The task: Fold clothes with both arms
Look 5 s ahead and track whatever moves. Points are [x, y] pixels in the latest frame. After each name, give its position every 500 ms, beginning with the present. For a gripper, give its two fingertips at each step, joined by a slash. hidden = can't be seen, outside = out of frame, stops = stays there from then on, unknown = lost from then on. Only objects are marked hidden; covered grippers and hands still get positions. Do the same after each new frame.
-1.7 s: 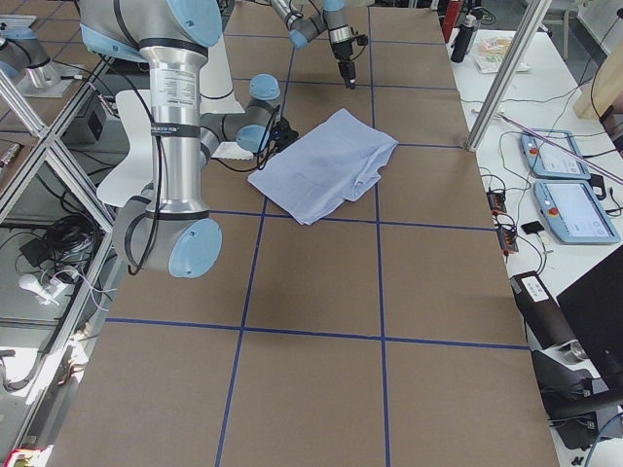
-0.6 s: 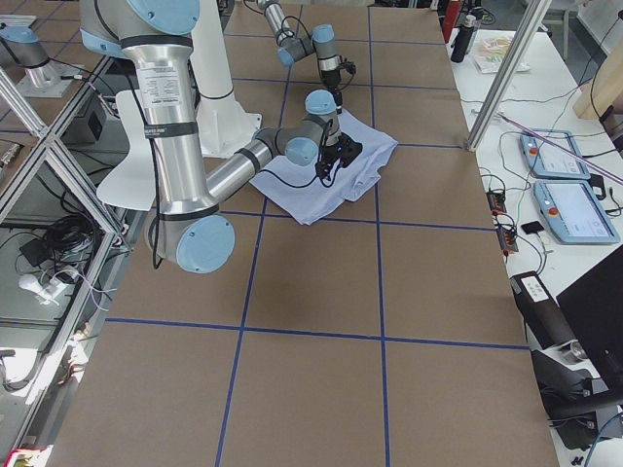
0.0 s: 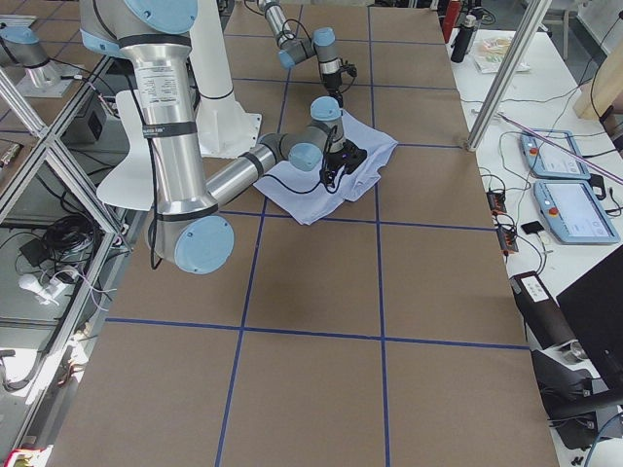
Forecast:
light blue shirt: [326, 165] [334, 159] [351, 143] [364, 132] stops
robot's left gripper: [339, 114]/[341, 117] [350, 110]/[350, 110] [387, 89]/[387, 89] [416, 95]/[416, 95] [406, 75]/[406, 80] [391, 62]/[391, 66] stops
robot's right gripper: [350, 169]/[333, 186] [350, 171]/[334, 188] [351, 170]/[334, 187] [350, 161]/[334, 179] [332, 146]/[317, 163] [310, 147]/[293, 161] [313, 147]/[295, 160] stops

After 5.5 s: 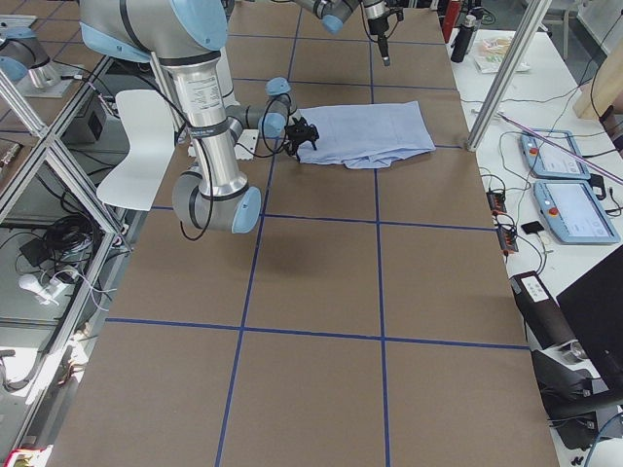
robot's left gripper: [388, 62]/[388, 66] [388, 62]/[389, 66] [384, 67]/[386, 70] [350, 90]/[354, 91] [310, 102]/[315, 103] [292, 108]/[297, 110] [289, 110]/[294, 112] [288, 109]/[293, 112] [290, 111]/[290, 111] [287, 99]/[287, 99] [304, 75]/[304, 75]
robot's right gripper: [314, 150]/[300, 159] [311, 153]/[308, 154] [312, 148]/[312, 148] [301, 144]/[300, 145] [296, 144]/[295, 144] [295, 144]/[294, 144] [295, 143]/[294, 144] [295, 142]/[294, 143] [295, 142]/[294, 142] [295, 137]/[295, 137] [309, 124]/[308, 124]

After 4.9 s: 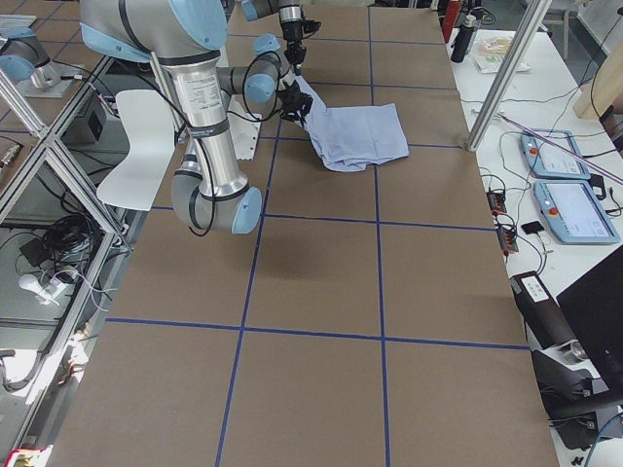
light blue shirt: [352, 131] [359, 131] [366, 131] [372, 131] stops
robot's left gripper: [300, 77]/[300, 77] [342, 75]/[342, 75] [365, 76]/[365, 76] [381, 88]/[381, 88] [389, 94]/[389, 94] [398, 94]/[403, 95] [397, 89]/[403, 90] [378, 67]/[379, 68] [367, 35]/[364, 39] [366, 4]/[357, 13] outside
robot's right gripper: [306, 125]/[305, 125] [344, 116]/[343, 116] [379, 118]/[378, 119] [391, 127]/[391, 128] [397, 135]/[397, 136] [418, 134]/[404, 142] [425, 138]/[407, 150] [430, 173]/[415, 189] [416, 229]/[408, 252] [376, 290]/[377, 320] [351, 306]/[354, 340]

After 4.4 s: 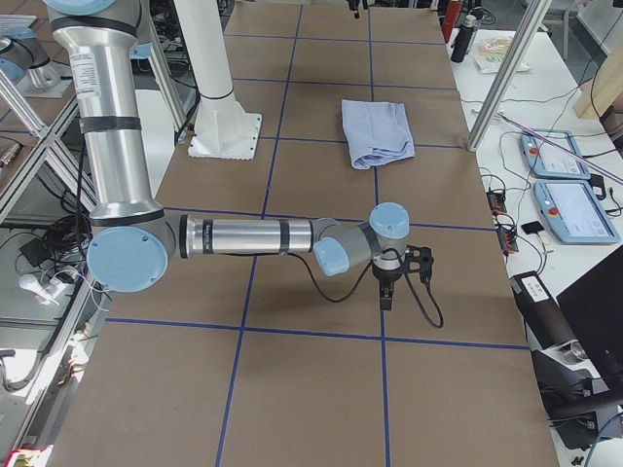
robot's left gripper: [366, 10]/[358, 19] outside/[352, 0] outside outside outside outside/[345, 1] outside/[344, 1] outside outside stops
robot's right gripper: [387, 277]/[386, 306] [357, 306]/[360, 339] [339, 295]/[341, 328] [328, 298]/[332, 331] [326, 292]/[330, 326] [325, 289]/[329, 323] [321, 294]/[324, 328] [324, 293]/[327, 327] [328, 289]/[332, 323] [330, 296]/[335, 330] [331, 297]/[335, 331]

